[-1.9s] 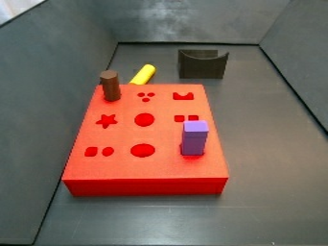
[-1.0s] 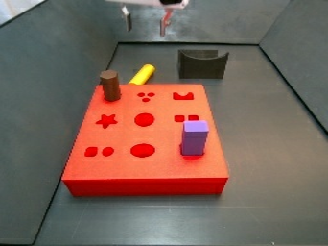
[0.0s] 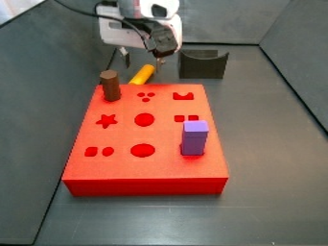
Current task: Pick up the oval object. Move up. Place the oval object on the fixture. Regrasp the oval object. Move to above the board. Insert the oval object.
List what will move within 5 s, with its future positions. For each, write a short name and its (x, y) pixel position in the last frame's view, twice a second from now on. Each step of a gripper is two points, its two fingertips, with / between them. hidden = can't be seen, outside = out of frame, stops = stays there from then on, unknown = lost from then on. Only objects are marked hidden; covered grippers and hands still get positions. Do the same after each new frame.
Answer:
yellow oval peg: (142, 75) (141, 76) (139, 76) (139, 75) (139, 74) (138, 66) (137, 47) (135, 25) (136, 15) (152, 23) (171, 31)
gripper: (158, 72)/(131, 68) (158, 77)/(131, 73) (152, 76)/(136, 74) (152, 74)/(140, 73) (152, 74)/(139, 72) (152, 64)/(139, 63) (152, 47)/(139, 46) (151, 24)/(137, 24) (151, 10)/(135, 10) (165, 24)/(149, 24) (183, 32)/(167, 31)

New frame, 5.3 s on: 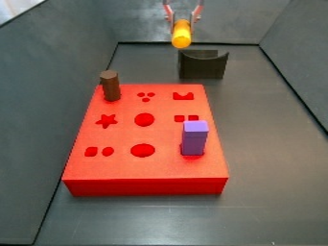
yellow oval peg: (181, 34) (198, 10) (202, 6) (205, 2) (205, 22) (204, 44) (203, 52) (203, 55) stops
gripper: (192, 33)/(176, 33) (205, 13)/(189, 13) (208, 3)/(193, 3) (212, 8)/(197, 7) (209, 34)/(195, 34) (208, 54)/(195, 54) (215, 65)/(187, 64) (220, 47)/(190, 47) (223, 28)/(192, 28) (231, 12)/(196, 10) (235, 3)/outside

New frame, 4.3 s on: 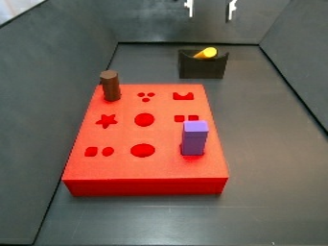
yellow oval peg: (203, 55) (203, 55) (203, 55) (203, 55) (203, 55) (203, 55) (203, 55) (203, 55) (203, 55) (203, 55) (212, 40)
gripper: (228, 21)/(195, 19) (236, 2)/outside (234, 3)/outside (232, 1)/outside outside outside outside (220, 24)/(188, 24) (217, 45)/(187, 45) (211, 55)/(193, 55) (220, 41)/(205, 42)

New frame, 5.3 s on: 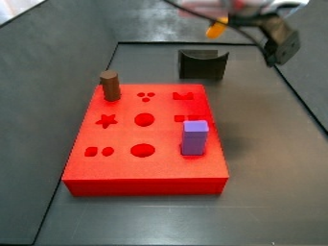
yellow oval peg: (219, 27) (226, 2) hidden hidden hidden hidden (159, 0) (152, 10) (140, 58) (146, 98) (145, 114)
gripper: (228, 25)/(212, 25) outside outside outside outside outside outside outside (157, 52)/(122, 53) (167, 92)/(137, 92) (162, 108)/(134, 108)

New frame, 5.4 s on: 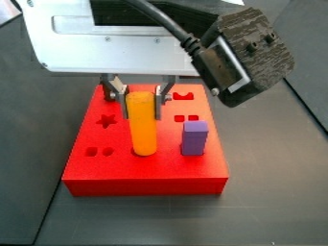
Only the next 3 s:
yellow oval peg: (142, 124) (141, 125) (143, 123) (136, 124) (137, 127) (140, 127) (141, 122)
gripper: (159, 116)/(132, 116) (159, 118)/(132, 116) (159, 116)/(132, 114) (153, 117)/(126, 115) (153, 121)/(126, 119) (160, 120)/(133, 118) (157, 116)/(131, 113)

